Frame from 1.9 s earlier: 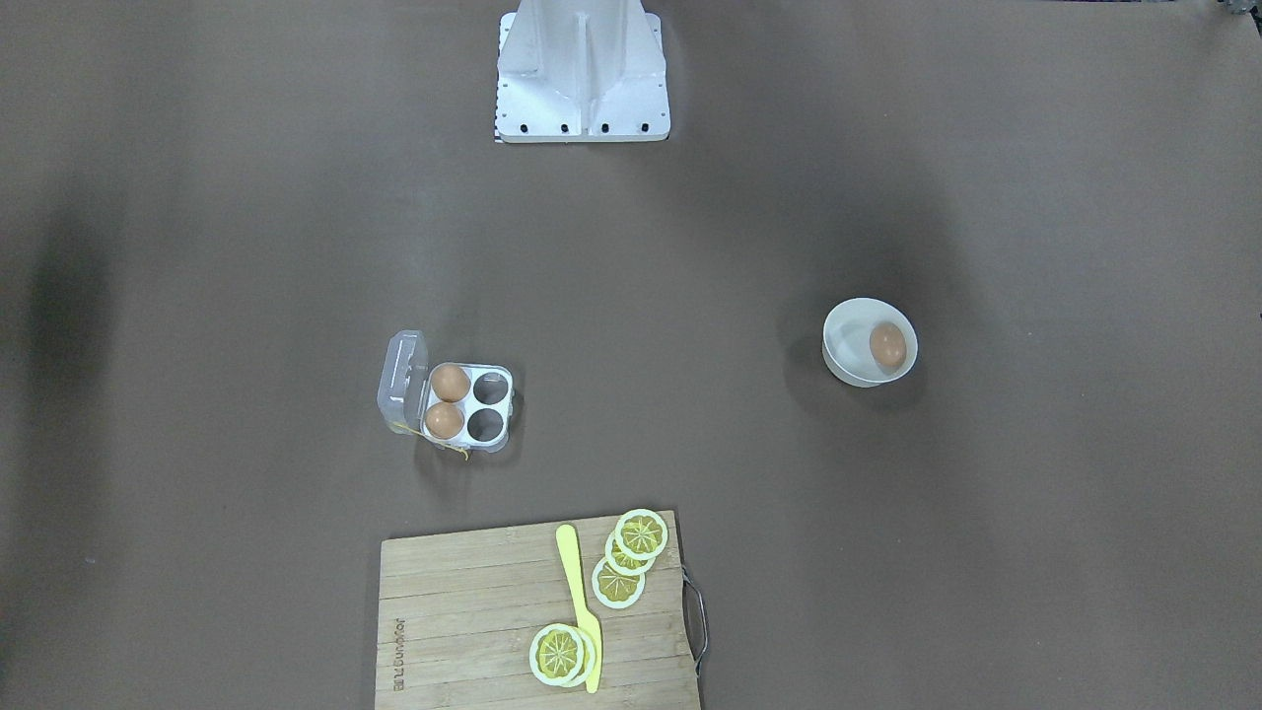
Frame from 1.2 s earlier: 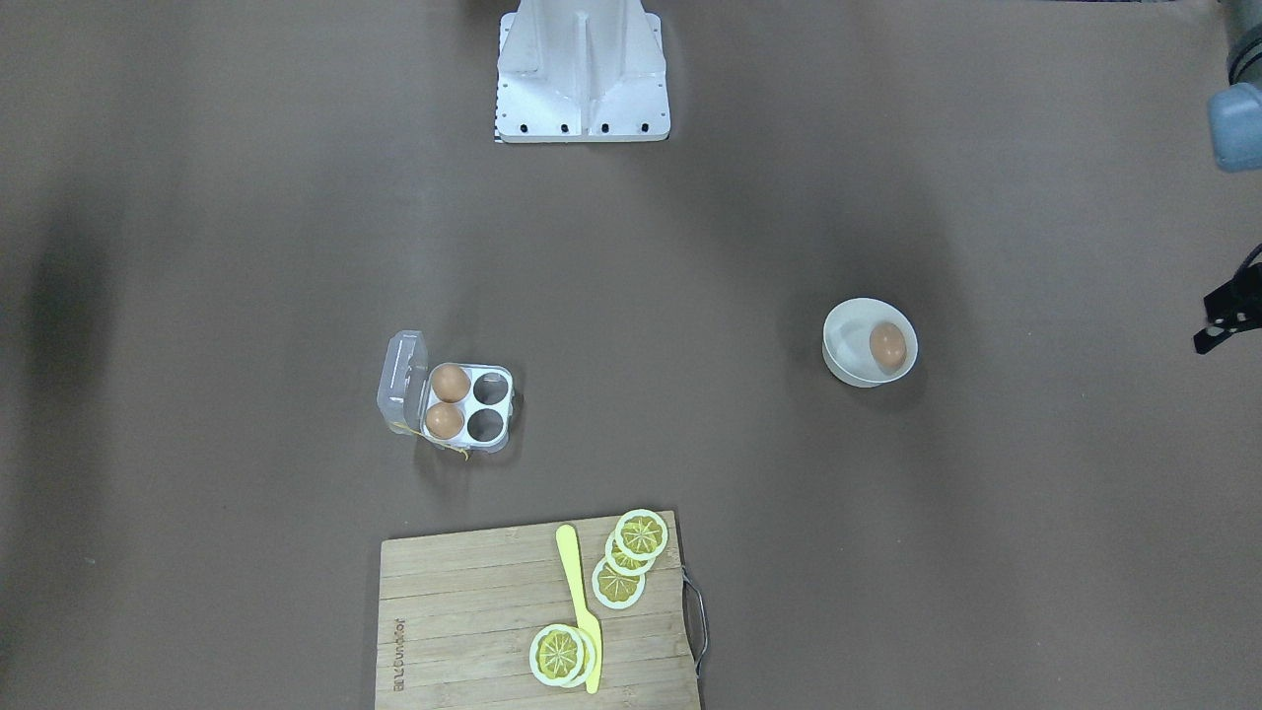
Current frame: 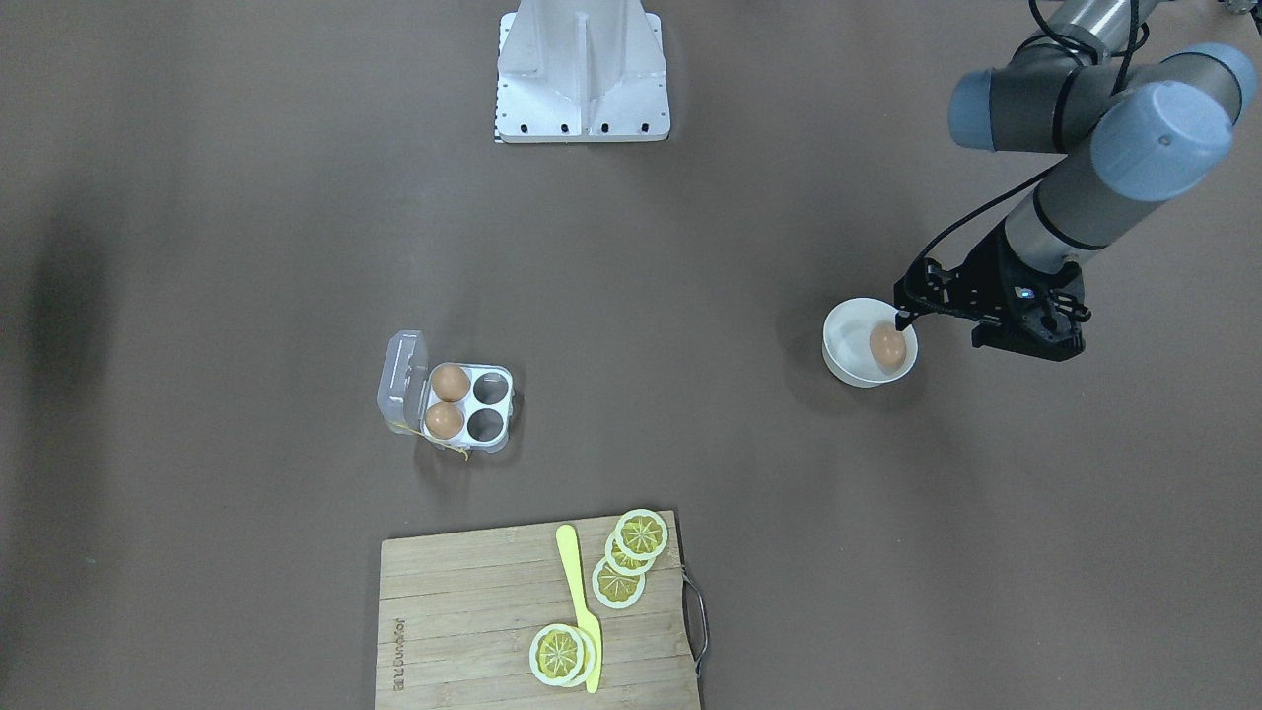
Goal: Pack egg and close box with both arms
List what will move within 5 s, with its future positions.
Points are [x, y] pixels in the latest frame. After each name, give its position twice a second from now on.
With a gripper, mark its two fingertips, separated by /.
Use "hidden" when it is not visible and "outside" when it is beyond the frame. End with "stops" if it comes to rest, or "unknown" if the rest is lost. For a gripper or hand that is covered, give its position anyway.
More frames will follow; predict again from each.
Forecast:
robot's left gripper: [958, 342]/[888, 328] [931, 350]/[869, 340] [919, 351]/[860, 342] [909, 347]/[853, 336] [911, 345]/[856, 335] [906, 343]/[852, 333] [898, 340]/[844, 331] [897, 343]/[849, 334] [893, 344]/[852, 336] [889, 344]/[852, 337] [882, 343]/[849, 336]

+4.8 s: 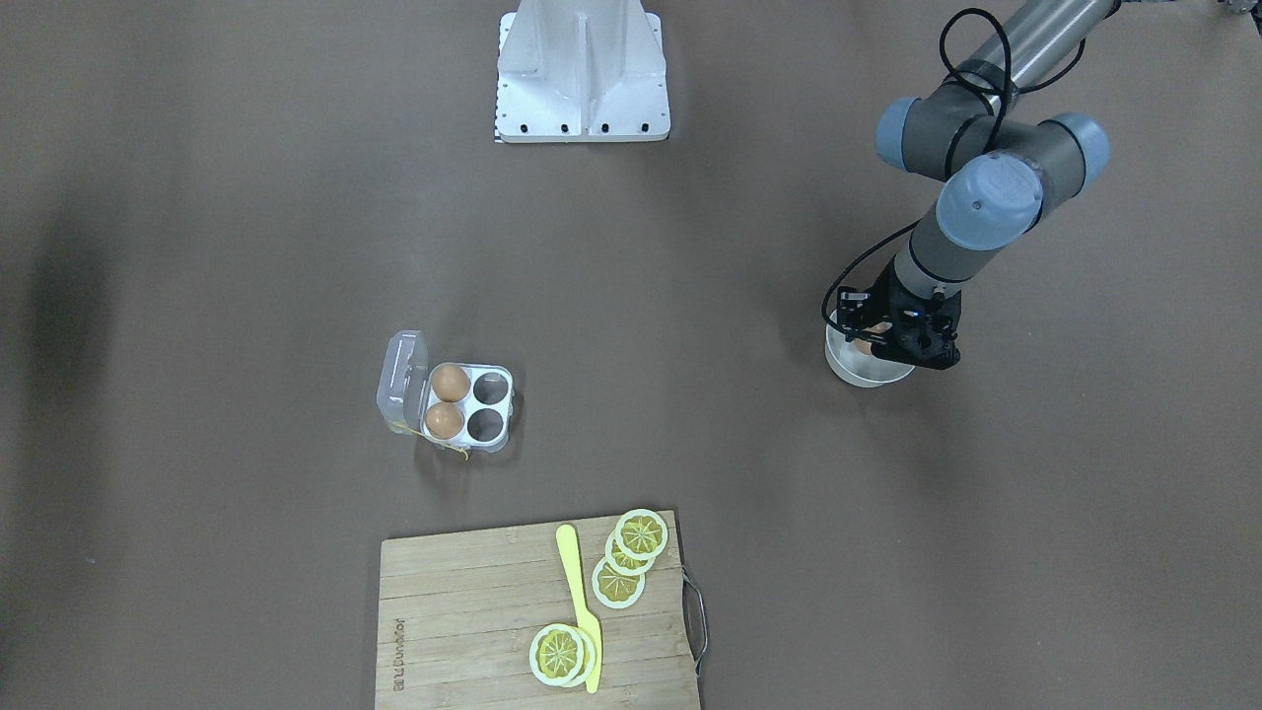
brown egg: [870, 337] [870, 335] [805, 352] [734, 370] [647, 385] [539, 394] [504, 387] [497, 383] stops
robot's left gripper: [885, 344]/[852, 337] [883, 343]/[849, 335] [840, 357]/[803, 349] [738, 375]/[697, 366] [617, 408]/[575, 398] [541, 409]/[500, 398] [521, 399]/[482, 389] [509, 390]/[472, 378] [506, 389]/[461, 375] [526, 391]/[452, 369] [595, 407]/[520, 381]

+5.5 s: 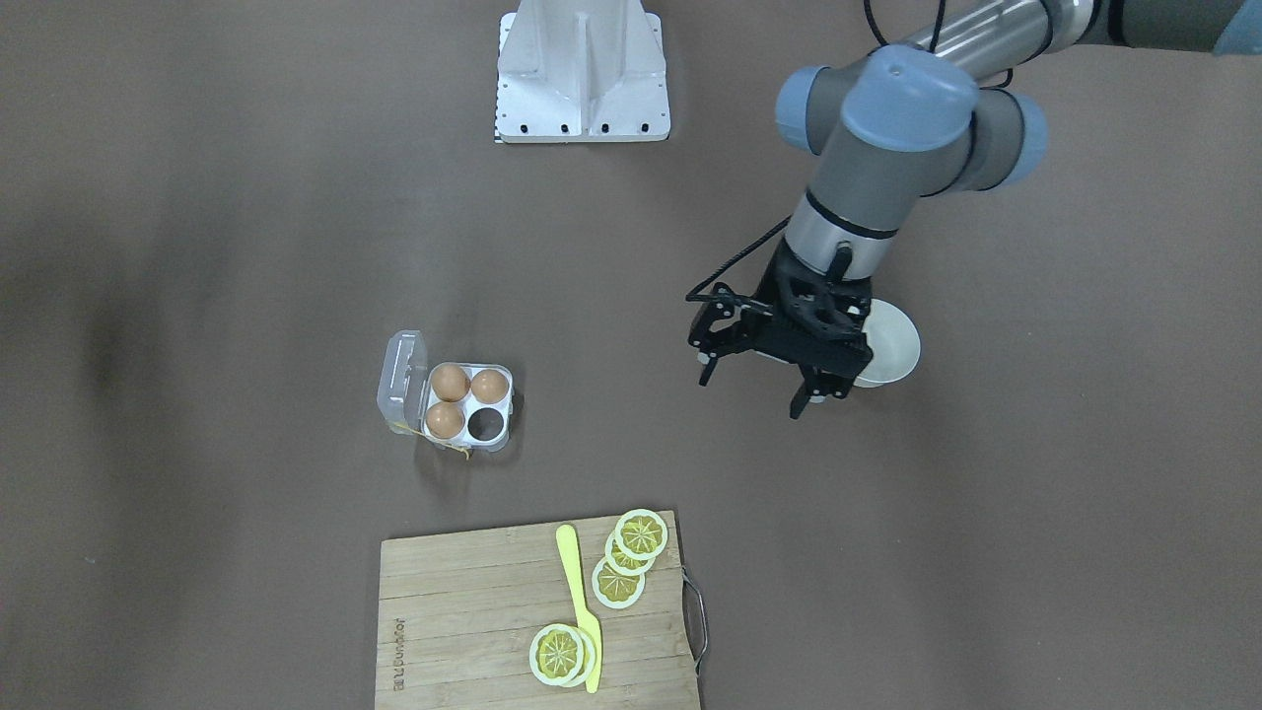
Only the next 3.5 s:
robot's left gripper: [784, 412]/[702, 381] [1008, 427]/[919, 386] [1066, 427]/[975, 384] [1077, 426]/[986, 384] [1081, 426]/[991, 385] [1183, 413]/[1091, 377] outside/[1228, 352] outside/[1251, 328]
robot's right gripper: outside [183, 396]/[118, 427] [295, 386]/[273, 401] [378, 368]/[360, 385] [422, 357]/[395, 385] [277, 400]/[196, 453] [24, 451]/outside outside

